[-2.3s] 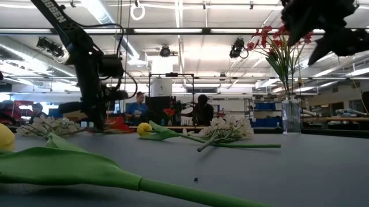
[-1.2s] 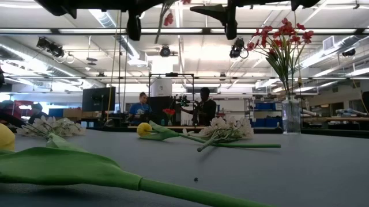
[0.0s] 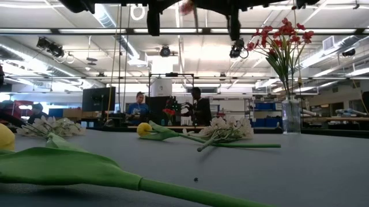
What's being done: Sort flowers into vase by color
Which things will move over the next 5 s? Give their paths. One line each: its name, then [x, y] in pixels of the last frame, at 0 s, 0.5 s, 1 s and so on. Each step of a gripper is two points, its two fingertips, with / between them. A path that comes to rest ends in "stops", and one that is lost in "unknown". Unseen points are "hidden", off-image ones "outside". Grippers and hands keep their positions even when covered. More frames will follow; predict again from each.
red flower sprig: [187, 5] [220, 5] [252, 5] [284, 5] [272, 6] [262, 8] [277, 10] [302, 16] [316, 22] [311, 29] [301, 37]
robot's left gripper: outside [173, 5]/outside [170, 15]/[172, 2] [168, 21]/[171, 8] [169, 19]/[171, 8] [162, 7]/outside [158, 7]/outside [159, 8]/[159, 1] [159, 14]/[160, 8] [160, 15]/[161, 10] [161, 18]/[163, 12]
robot's right gripper: [191, 1]/[191, 2] outside outside outside outside outside/[246, 0] [269, 23]/[269, 23] [298, 39]/[299, 39] [313, 42]/[314, 42] [309, 41]/[310, 41] [296, 51]/[296, 51]

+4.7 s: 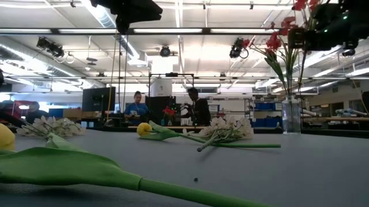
red flower sprig: [308, 32] [296, 41] [291, 49] [287, 56] [285, 63] [287, 65] [291, 63] stops
red flower sprig: [281, 66] [281, 66] [278, 67] [276, 68] [274, 69] [274, 70] [276, 69] stops
robot's left gripper: [161, 17]/[162, 11] [162, 19]/[163, 14] [163, 25]/[165, 19] [163, 26]/[165, 20] [164, 29]/[166, 23] [164, 28]/[166, 23] [164, 28]/[166, 22] [157, 47]/[160, 40] [144, 83]/[152, 75] [32, 87]/[50, 77] outside
robot's right gripper: [302, 48]/[303, 48] [292, 55]/[292, 55] [288, 63]/[290, 63] [285, 68]/[289, 67] [282, 75]/[286, 74] [284, 76]/[290, 76] [294, 73]/[302, 73] [288, 61]/[293, 65] [289, 54]/[291, 62] [264, 38]/[264, 50] [258, 39]/[260, 57]

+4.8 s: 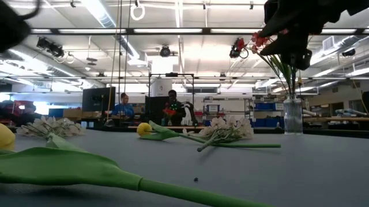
dark tulip: hidden hidden hidden hidden hidden hidden hidden hidden [32, 133] [40, 108] [62, 49]
white flower sprig: [51, 128] [51, 128] [51, 128] [51, 128] [51, 128] [51, 128] [51, 128] [51, 128] [76, 132] stops
robot's left gripper: outside outside outside outside outside outside outside outside outside [16, 113]/[17, 113] [73, 43]/[73, 43]
robot's right gripper: [260, 38]/[261, 55] [250, 49]/[254, 65] [244, 61]/[251, 76] [248, 60]/[255, 76] [256, 63]/[264, 80] [269, 74]/[275, 89] [285, 72]/[288, 89] [283, 79]/[284, 93] [231, 60]/[236, 72] [223, 45]/[226, 58] [212, 13]/[214, 30]

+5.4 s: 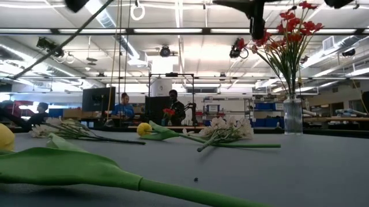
dark tulip: [72, 36] [133, 20] [169, 24] [204, 28] [261, 33] [297, 35] [299, 36] [286, 37] [270, 48] [276, 59] [288, 63]
robot's left gripper: outside outside outside [179, 3]/outside [160, 13]/outside [153, 15]/outside [153, 15]/outside [153, 16]/[158, 0] [152, 17]/[158, 2] [151, 19]/[156, 4] [150, 22]/[154, 10]
robot's right gripper: outside/[213, 3] outside outside outside [260, 13]/[260, 14] [291, 20]/[291, 20] [294, 17]/[294, 17] [278, 22]/[279, 22] [256, 40]/[256, 40] [269, 59]/[269, 59] [281, 60]/[281, 60]

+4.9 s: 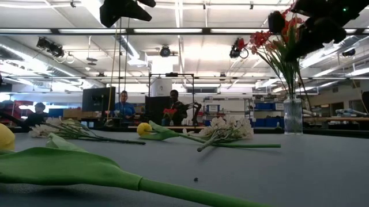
red flower sprig: [292, 63] [291, 63] [292, 63] [292, 63] [293, 63] [292, 63] [292, 63] [297, 63] [301, 64] [298, 65] [293, 66]
red flower sprig: [278, 69] [278, 70] [278, 69] [278, 69] [277, 69] [278, 69] [278, 69] [283, 68] [287, 68] [285, 69] [278, 70]
dark tulip: [289, 60] [280, 72] [279, 64] [277, 55] [276, 47] [275, 44] [276, 46] [278, 50] [279, 54] [280, 56] [280, 57]
robot's left gripper: [151, 19]/[155, 6] [144, 47]/[149, 39] [160, 48]/[167, 40] [170, 46]/[177, 38] [171, 47]/[178, 40] [172, 47]/[179, 39] [171, 49]/[177, 41] [170, 49]/[177, 42] [168, 52]/[175, 44] stops
robot's right gripper: [284, 63]/[284, 62] [271, 68]/[271, 68] [265, 53]/[265, 53] [263, 36]/[263, 36] [263, 35]/[264, 35] [264, 33]/[264, 33] [266, 33]/[266, 33] [269, 43]/[269, 43] stops

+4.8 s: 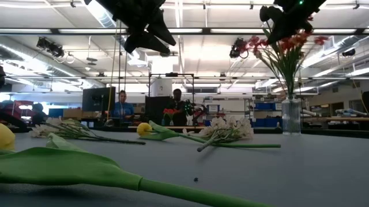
dark tulip: [279, 56] [281, 58] [282, 68] [282, 69] [283, 70] stops
robot's left gripper: [168, 52]/[175, 45] [168, 52]/[175, 45] [168, 52]/[175, 45] [168, 53]/[174, 45] [167, 53]/[174, 46] [167, 53]/[174, 46] [167, 53]/[174, 46] [167, 52]/[174, 44] [154, 50]/[163, 39] [127, 58]/[136, 47] [118, 58]/[121, 47]
robot's right gripper: [267, 43]/[267, 44] [270, 44]/[271, 45] [271, 56]/[272, 56] [273, 54]/[274, 54] [275, 57]/[276, 57] [273, 56]/[277, 57] [277, 44]/[286, 47] [279, 12]/[285, 21] outside/[268, 7] [239, 17]/[249, 28] [220, 84]/[242, 93]

